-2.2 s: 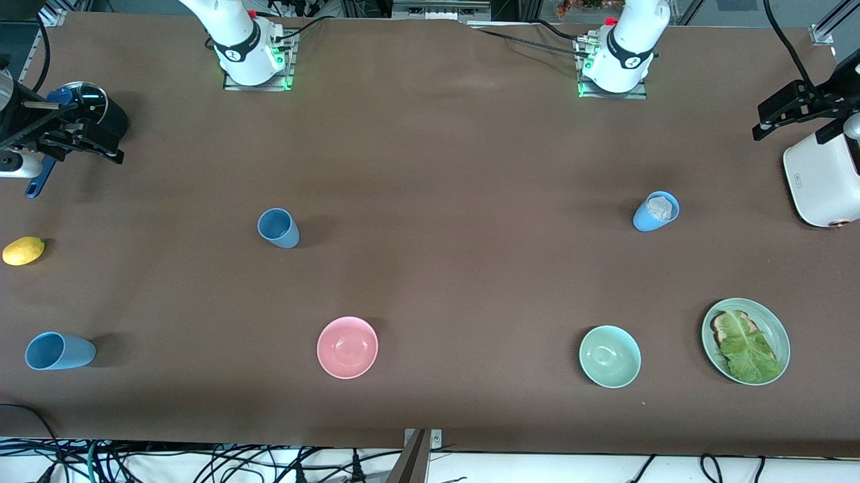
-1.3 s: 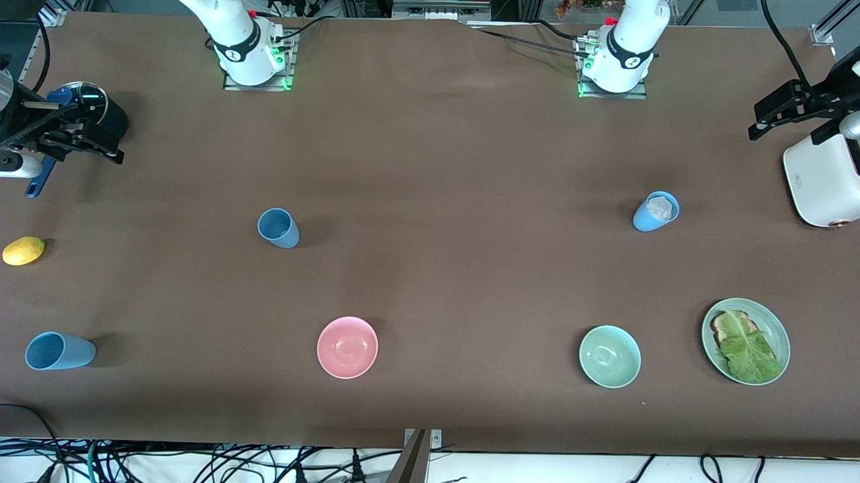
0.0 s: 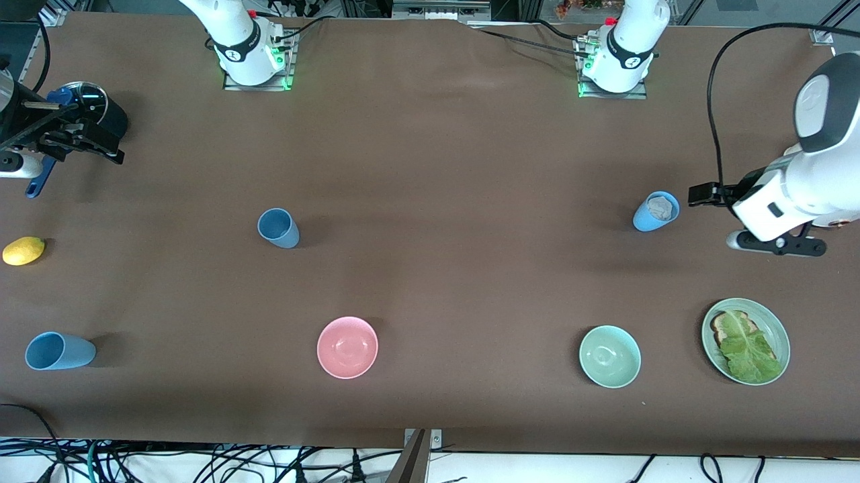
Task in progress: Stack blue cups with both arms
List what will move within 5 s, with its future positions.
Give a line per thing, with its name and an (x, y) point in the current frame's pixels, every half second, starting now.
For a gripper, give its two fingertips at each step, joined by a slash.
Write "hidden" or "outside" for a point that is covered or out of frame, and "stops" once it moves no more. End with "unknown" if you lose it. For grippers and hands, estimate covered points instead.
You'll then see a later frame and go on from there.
robot's left gripper: (693, 200)/(741, 205) (686, 215)/(731, 219) (680, 226)/(721, 227) (670, 212)/(710, 215) (668, 209)/(705, 213) (665, 207)/(702, 212) (663, 208)/(700, 212) (658, 208)/(696, 212) (654, 205)/(691, 210) (658, 205)/(696, 211) (662, 205)/(700, 210)

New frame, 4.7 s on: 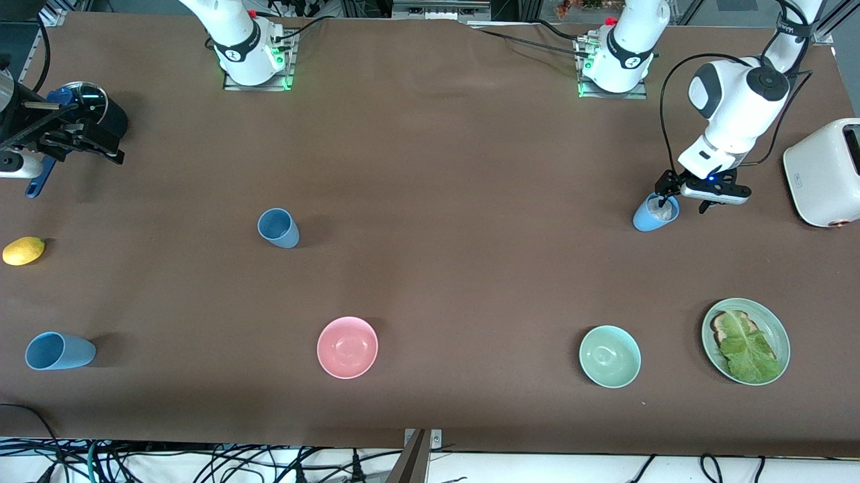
light blue cup with whitish interior: (656, 212) (657, 214) (658, 216) (661, 215) (659, 205) (657, 198) (603, 192) (513, 192) (449, 199) (417, 211) (423, 233)
robot's left gripper: (662, 205)/(700, 211) (660, 206)/(697, 212) (661, 212)/(688, 216) (671, 215)/(676, 216) (674, 207)/(676, 207) (676, 201)/(679, 201) (622, 192)/(625, 192) (530, 188)/(533, 188) (465, 191)/(467, 190) (427, 200)/(430, 198) (435, 229)/(437, 228)

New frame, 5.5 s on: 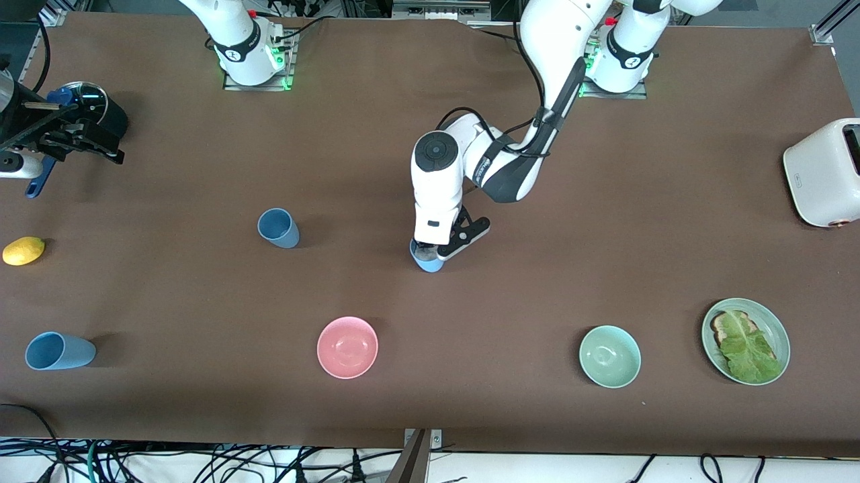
robot's left gripper: (438, 243)/(440, 242) (438, 246)/(440, 245) (431, 254)/(446, 243) (417, 252)/(450, 237) (434, 235)/(472, 221) (515, 229)/(560, 220) (601, 232)/(649, 233) (697, 241)/(744, 240) (722, 223)/(769, 220) (726, 219)/(775, 217) (736, 191)/(786, 191)
robot's right gripper: (67, 157)/(120, 160) (67, 157)/(120, 160) (67, 157)/(120, 160) (68, 157)/(120, 160) (68, 157)/(120, 160) (69, 157)/(122, 159) (130, 169)/(176, 168) (196, 207)/(237, 203) (229, 219)/(266, 216) (240, 229)/(273, 226) (255, 231)/(262, 230)

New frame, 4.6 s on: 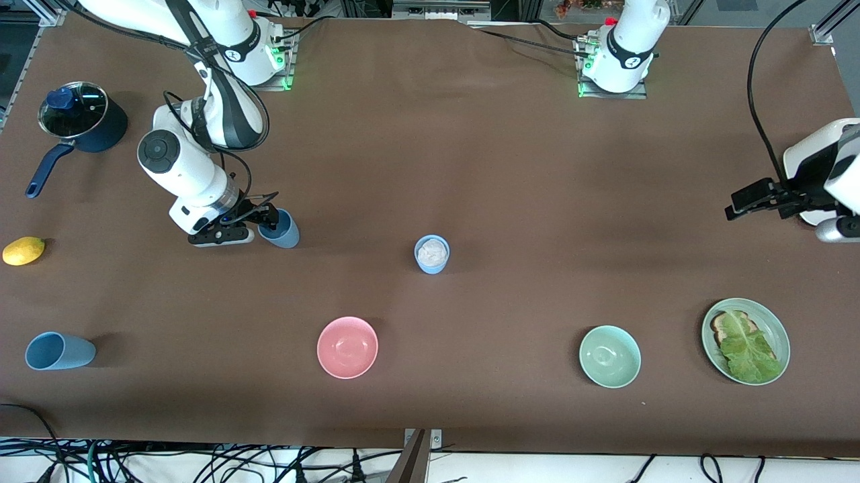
blue cup: (278, 228) (276, 229) (275, 221) (344, 212) (409, 220) (427, 232) (427, 240) (430, 244) stops
robot's left gripper: (730, 213)/(780, 212) (739, 189)/(790, 188) (763, 166)/(817, 166) (773, 163)/(829, 168) (769, 157)/(824, 163) (768, 155)/(824, 159) (770, 154)/(829, 159) (769, 154)/(827, 160) (765, 153)/(825, 162) (762, 154)/(822, 163) (760, 156)/(819, 166)
robot's right gripper: (244, 230)/(272, 227) (257, 230)/(258, 230) (246, 222)/(248, 222) (326, 206)/(328, 207) (396, 214)/(398, 215) (410, 228)/(412, 228) (409, 232)/(411, 233) (402, 236)/(416, 240) (362, 225)/(402, 236) (241, 203)/(290, 209) (130, 175)/(180, 177)

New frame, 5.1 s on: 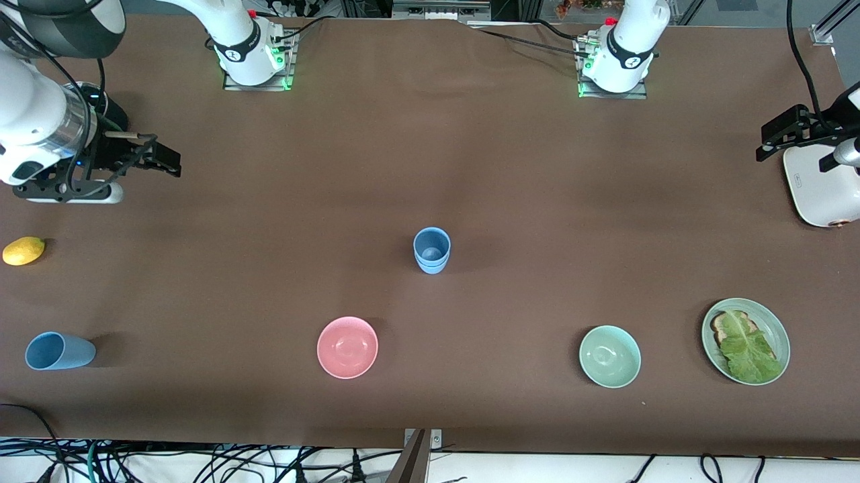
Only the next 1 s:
robot's right gripper: (127, 170)/(177, 171) (102, 154)/(155, 156) (89, 156)/(139, 160)

